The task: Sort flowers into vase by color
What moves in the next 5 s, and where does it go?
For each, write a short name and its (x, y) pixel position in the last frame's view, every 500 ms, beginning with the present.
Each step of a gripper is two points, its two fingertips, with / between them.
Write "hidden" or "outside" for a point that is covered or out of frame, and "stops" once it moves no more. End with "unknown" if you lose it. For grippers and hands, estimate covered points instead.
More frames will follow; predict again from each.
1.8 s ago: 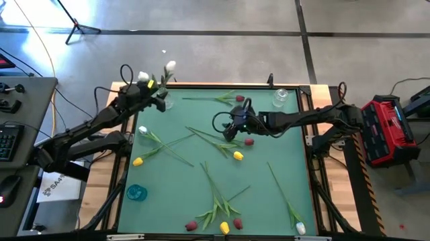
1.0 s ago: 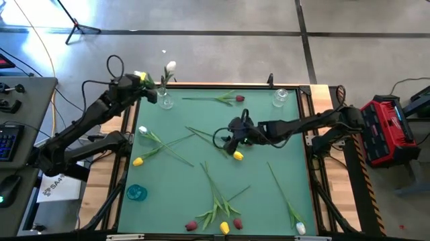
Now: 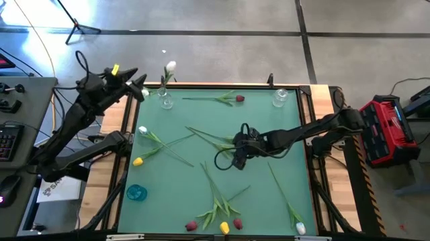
robot's left gripper: (139, 70)/(147, 75) (159, 96)/(161, 102) (173, 121)/(174, 126) (165, 108)/(168, 112) (167, 129)/(168, 133) (174, 133)/(176, 136) (173, 131)/(175, 134) (171, 130)/(173, 133) stops
robot's right gripper: (232, 153)/(237, 144) (222, 154)/(226, 146) (227, 149)/(232, 142) (224, 139)/(229, 132) (223, 136)/(228, 129) (208, 144)/(211, 136) (191, 149)/(194, 141) (181, 157)/(183, 149) (176, 160)/(178, 152) (179, 158)/(180, 156) (179, 154)/(179, 154)

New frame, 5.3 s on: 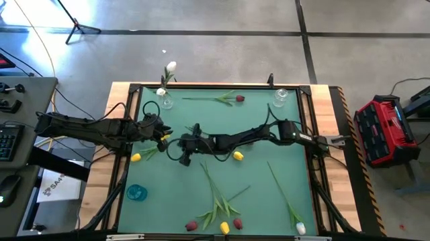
white tulip: (166, 135) (194, 121) (214, 111) (214, 118) (205, 136) (202, 141) (200, 138) (200, 139) (193, 131) (170, 118) (149, 107)
robot's left gripper: (171, 129)/(172, 131) (176, 130)/(177, 132) (191, 129)/(192, 132) (202, 125)/(204, 129) (206, 132)/(207, 141) (204, 132)/(204, 139) (208, 137)/(208, 143) (209, 137)/(209, 140) (207, 131)/(207, 131) (174, 116)/(174, 116) (154, 110)/(154, 110)
robot's right gripper: (178, 144)/(178, 144) (209, 124)/(209, 124) (230, 126)/(230, 126) (238, 134)/(238, 134) (233, 147)/(233, 147) (230, 146)/(230, 146) (228, 142)/(228, 142) (228, 143)/(228, 143) (233, 131)/(236, 127) (241, 129)/(245, 125) (244, 128)/(248, 124)

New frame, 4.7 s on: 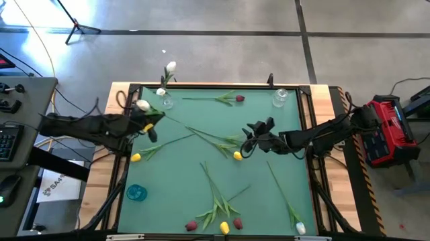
white tulip: (160, 114) (143, 103) (138, 94) (141, 88) (143, 81) (144, 74) (145, 67) (144, 65) (146, 68) (151, 72) (158, 75)
robot's left gripper: (164, 113)/(164, 113) (151, 107)/(151, 107) (141, 94)/(141, 94) (151, 100)/(151, 100) (150, 78)/(150, 78) (153, 66)/(153, 66) (153, 68)/(153, 68) (149, 69)/(149, 69) (151, 74)/(151, 74) (154, 74)/(156, 75) (153, 71)/(160, 76)

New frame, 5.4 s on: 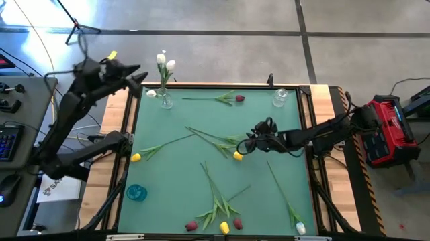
white tulip: (288, 202) (288, 202) (288, 202) (288, 202) (288, 202) (284, 200) (264, 181) (243, 171) (225, 164) (219, 157) (213, 155)
robot's left gripper: (140, 66)/(147, 72) (139, 87)/(144, 94) (146, 95)/(150, 102) (153, 108)/(155, 114) (163, 119)/(163, 124) (171, 129)/(170, 134) (180, 136)/(180, 142) (180, 143)/(180, 149) (188, 142)/(188, 148) (195, 141)/(195, 146) (204, 143)/(203, 147)
robot's right gripper: (247, 133)/(251, 130) (253, 154)/(257, 151) (268, 163)/(271, 160) (279, 187)/(283, 184) (284, 199)/(288, 196) (284, 199)/(284, 199) (267, 181)/(267, 181) (237, 173)/(237, 173) (224, 163)/(224, 163) (215, 156)/(215, 156) (209, 155)/(209, 155)

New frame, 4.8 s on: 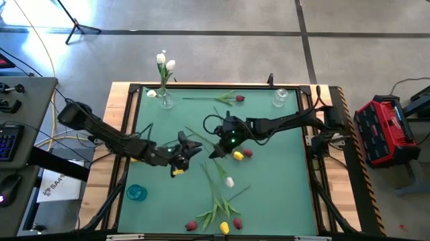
white tulip: (215, 157) (211, 153) (211, 153) (212, 150) (211, 142) (205, 133) (199, 123) (191, 111) (180, 95) (174, 88) (163, 91)
robot's left gripper: (202, 144)/(202, 149) (207, 145)/(206, 149) (207, 147)/(207, 147) (206, 144)/(206, 144) (206, 141)/(206, 141) (206, 136)/(206, 136) (198, 126)/(198, 126) (185, 117)/(185, 117) (177, 104)/(177, 104) (176, 97)/(176, 97) (161, 98)/(161, 98)
robot's right gripper: (210, 157)/(210, 157) (209, 155)/(209, 155) (209, 155)/(209, 155) (209, 152)/(209, 151) (224, 149)/(227, 145) (240, 145)/(245, 140) (251, 140)/(256, 135) (245, 147)/(249, 142) (243, 141)/(247, 136) (244, 132)/(248, 128) (241, 136)/(245, 131)

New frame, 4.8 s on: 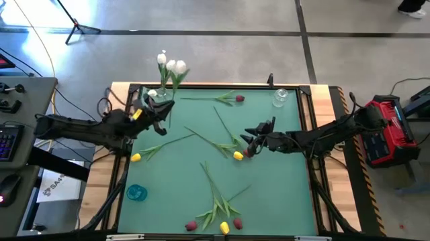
white tulip: (159, 96) (159, 96) (159, 96) (159, 96) (161, 96) (164, 94) stops
white tulip: (175, 92) (146, 88) (138, 77) (131, 66) (133, 61) (142, 61) (150, 60) (160, 69) (162, 76) stops
robot's left gripper: (173, 100)/(173, 100) (151, 98)/(151, 98) (124, 82)/(124, 82) (130, 75)/(130, 75) (137, 68)/(137, 68) (150, 67)/(150, 67) (156, 68)/(156, 68) (159, 70)/(160, 70) (159, 71)/(164, 74) (144, 67)/(150, 70) (139, 72)/(145, 74)

